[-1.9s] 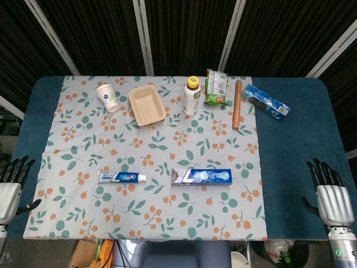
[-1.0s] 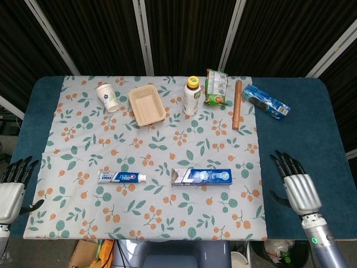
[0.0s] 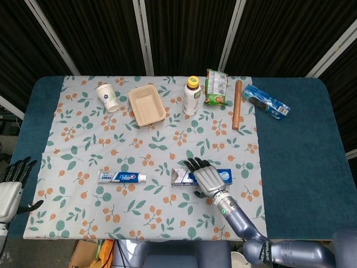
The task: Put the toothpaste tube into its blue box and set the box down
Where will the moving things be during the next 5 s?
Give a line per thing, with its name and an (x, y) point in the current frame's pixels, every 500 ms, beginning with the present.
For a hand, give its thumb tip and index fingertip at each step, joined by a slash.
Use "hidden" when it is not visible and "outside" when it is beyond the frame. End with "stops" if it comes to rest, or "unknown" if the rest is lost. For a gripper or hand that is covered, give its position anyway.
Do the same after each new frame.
blue toothpaste box: (201, 177) (201, 182) (205, 179) (217, 173) (223, 171) (226, 170) (232, 166) (236, 160) (233, 163) (233, 165) (236, 166)
toothpaste tube with white cap: (122, 177) (122, 177) (122, 177) (122, 177) (122, 177) (123, 175) (124, 166) (132, 149) (146, 147) (160, 149) (173, 151)
left robot hand: (43, 200)/(36, 161) (44, 201)/(37, 161) (50, 195)/(50, 164) (78, 186)/(82, 160) (101, 185)/(107, 161) (113, 184)/(117, 166) (114, 174)/(118, 161) (118, 154)/(125, 141) (131, 148)/(141, 137) (146, 149)/(157, 138) (160, 150)/(170, 140)
right robot hand: (195, 192)/(185, 162) (193, 189)/(189, 170) (195, 185)/(192, 167) (207, 179)/(205, 161) (212, 177)/(211, 158) (214, 176)/(213, 157) (219, 172)/(219, 153) (223, 166)/(224, 146) (220, 169)/(221, 149) (220, 172)/(222, 152) (223, 172)/(225, 152)

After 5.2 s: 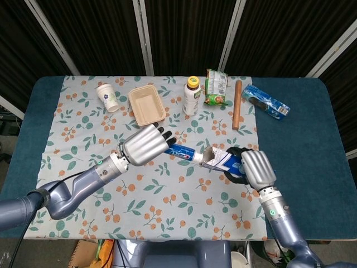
blue toothpaste box: (238, 165) (241, 165) (240, 168) (240, 174) (241, 174) (243, 175) (244, 171) (247, 167) (257, 157) (288, 142) (295, 143)
toothpaste tube with white cap: (177, 151) (191, 152) (203, 155) (213, 159) (217, 157) (219, 156) (223, 152) (233, 149) (252, 143) (285, 135) hidden
left robot hand: (165, 150)/(175, 140) (178, 152)/(188, 142) (191, 155)/(200, 147) (203, 159)/(214, 151) (213, 160)/(224, 155) (224, 159)/(242, 152) (228, 157)/(249, 142) (243, 155)/(267, 141) (213, 150)/(237, 134) (106, 155)/(123, 134) (61, 183)/(65, 156)
right robot hand: (225, 171)/(227, 151) (229, 170)/(231, 150) (229, 173)/(231, 152) (229, 179)/(233, 157) (229, 178)/(235, 156) (229, 177)/(239, 154) (232, 171)/(243, 147) (235, 168)/(249, 145) (249, 158)/(268, 138) (279, 141)/(306, 126) (285, 143)/(313, 128)

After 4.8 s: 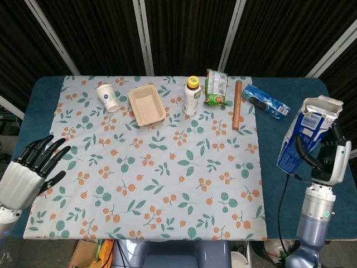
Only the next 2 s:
blue toothpaste box: (307, 136) (277, 155) (242, 182) (232, 190) (231, 192)
left robot hand: (65, 173)/(70, 147) (56, 198)/(59, 170) (53, 195)/(51, 165) (52, 195)/(50, 165) (50, 195)/(47, 164)
right robot hand: (297, 136)/(329, 122) (268, 154)/(290, 136) (232, 185)/(241, 167) (220, 198)/(222, 174) (236, 193)/(234, 164)

